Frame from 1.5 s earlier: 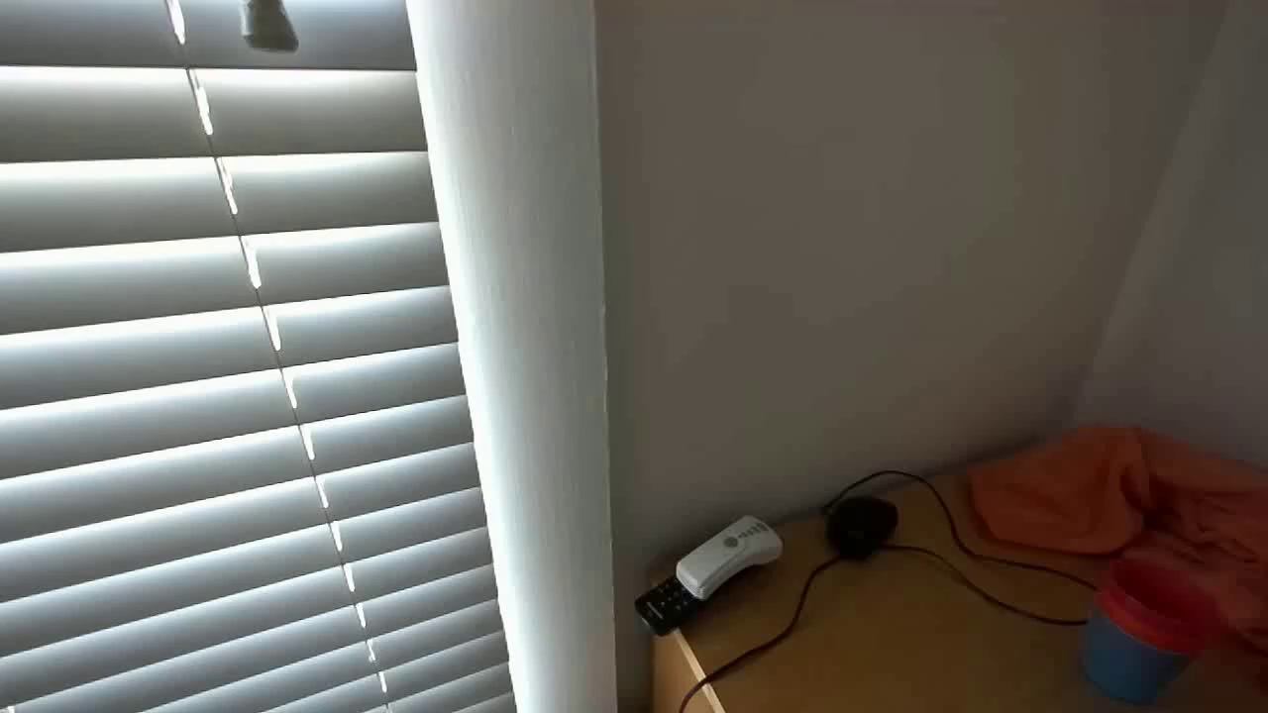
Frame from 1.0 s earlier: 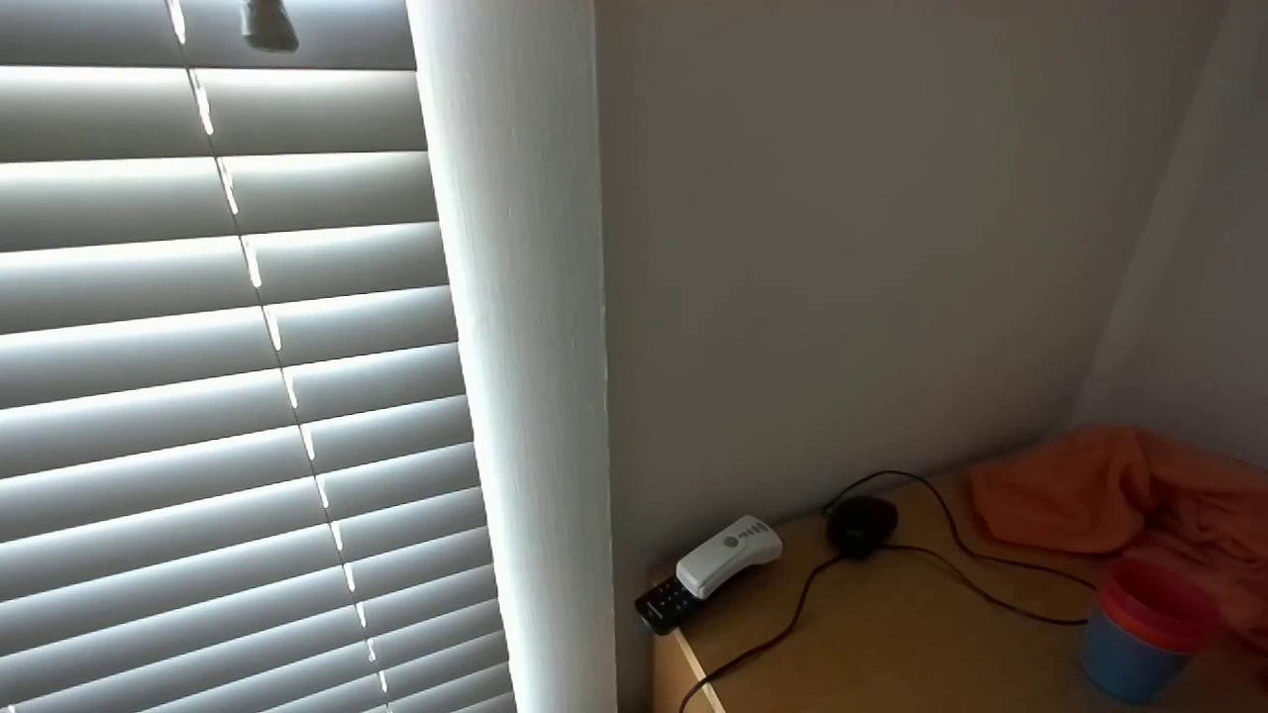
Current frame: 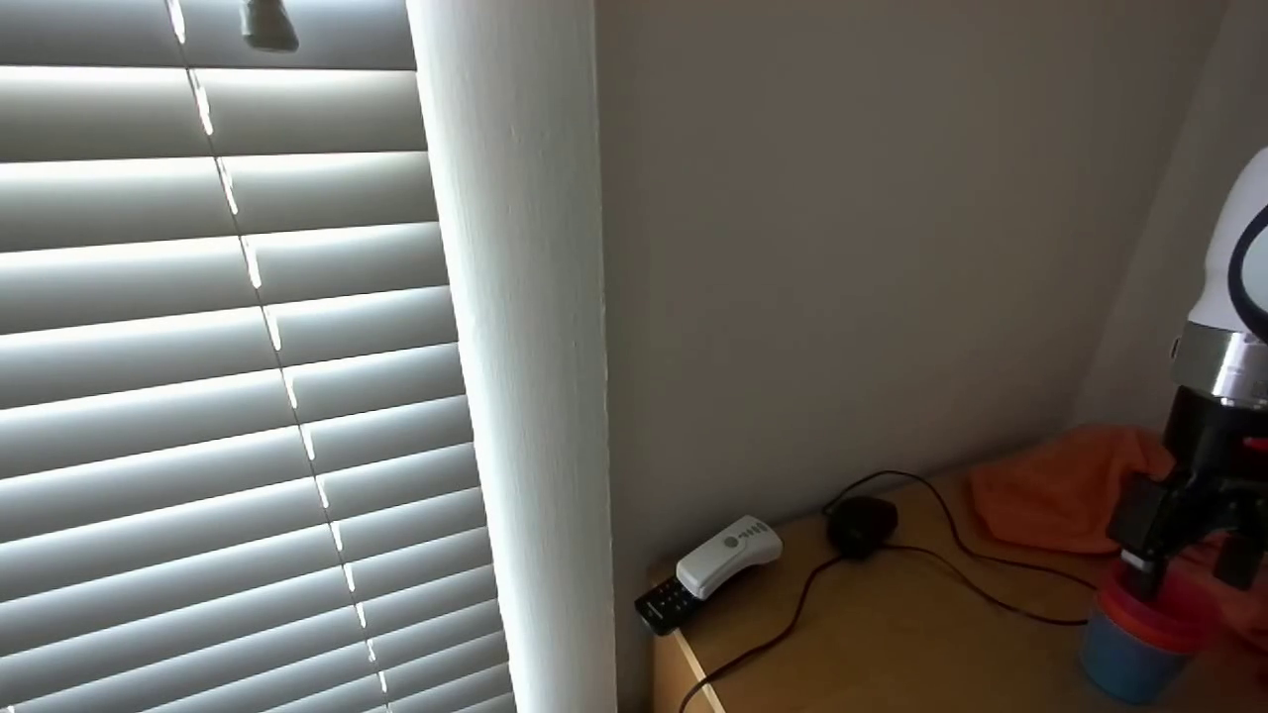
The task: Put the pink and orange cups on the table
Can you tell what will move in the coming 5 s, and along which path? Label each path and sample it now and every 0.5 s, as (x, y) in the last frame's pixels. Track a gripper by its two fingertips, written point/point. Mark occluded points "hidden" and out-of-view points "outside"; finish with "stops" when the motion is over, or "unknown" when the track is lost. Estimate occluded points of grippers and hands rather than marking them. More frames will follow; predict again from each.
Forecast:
pink cup: (1151, 616) (1154, 618) (1156, 619) (1163, 611) (1174, 596) (1175, 565) (1173, 528) (1170, 499) (1164, 590) (1157, 681) (1140, 697)
blue cup: (1139, 648) (1140, 648) (1141, 648) (1144, 643) (1150, 636) (1153, 632) stops
black robot gripper: (1135, 598)/(1230, 584) (1136, 605)/(1202, 592) (1137, 611)/(1174, 601) (1144, 604)/(1166, 596) (1156, 588)/(1170, 582) (1155, 556)/(1167, 550) (1149, 517)/(1162, 511) (1143, 488)/(1157, 482) (1135, 585)/(1149, 578) (1128, 683)/(1142, 675) (1095, 698)/(1119, 690)

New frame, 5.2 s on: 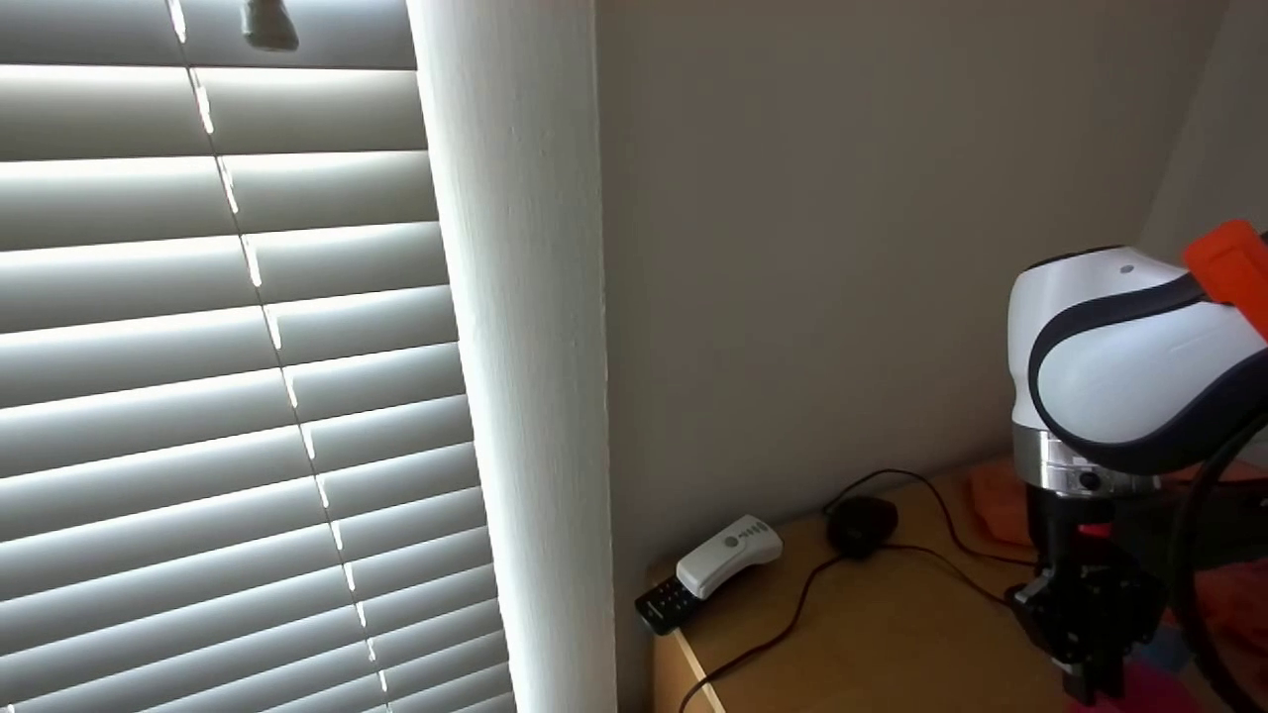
orange cup: hidden (1161, 610) (1161, 610) (1161, 610) (1161, 610) (1162, 609) (1166, 599) (1175, 590) (1186, 582) (1183, 582) (1180, 590)
blue cup: (1157, 628) (1155, 626) (1155, 626) (1155, 626) (1155, 626) (1154, 625) (1152, 618) (1162, 611) (1177, 605) (1174, 605) (1169, 613)
black robot gripper: (1082, 701)/(1109, 693) (1054, 592)/(1137, 584) (1091, 562)/(1191, 558) (1113, 554)/(1217, 553) (1095, 578)/(1182, 579) (1106, 591)/(1146, 592) (1120, 586)/(1136, 583) (1132, 577)/(1144, 573) (1144, 568)/(1156, 563) stops

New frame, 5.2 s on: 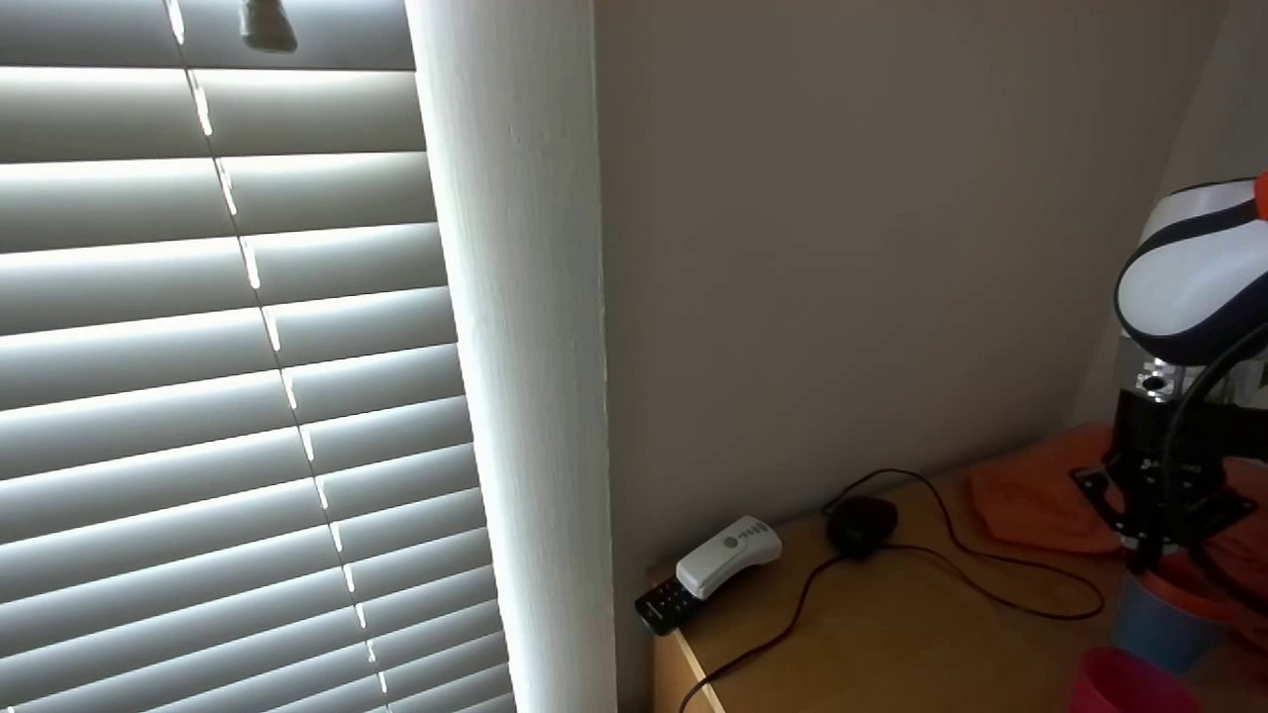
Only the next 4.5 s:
orange cup: (1181, 594) (1182, 577) (1179, 551) (1166, 531) (1141, 578) (1115, 616) (1117, 636) stops
black robot gripper: (1135, 572)/(1149, 566) (1138, 555)/(1152, 550) (1138, 525)/(1152, 519) (1128, 502)/(1143, 496) (1097, 548)/(1113, 542) (1073, 590)/(1089, 584) (1076, 610)/(1090, 604) (1072, 614)/(1088, 610) (1040, 576)/(1111, 578) (1054, 492)/(1162, 500)

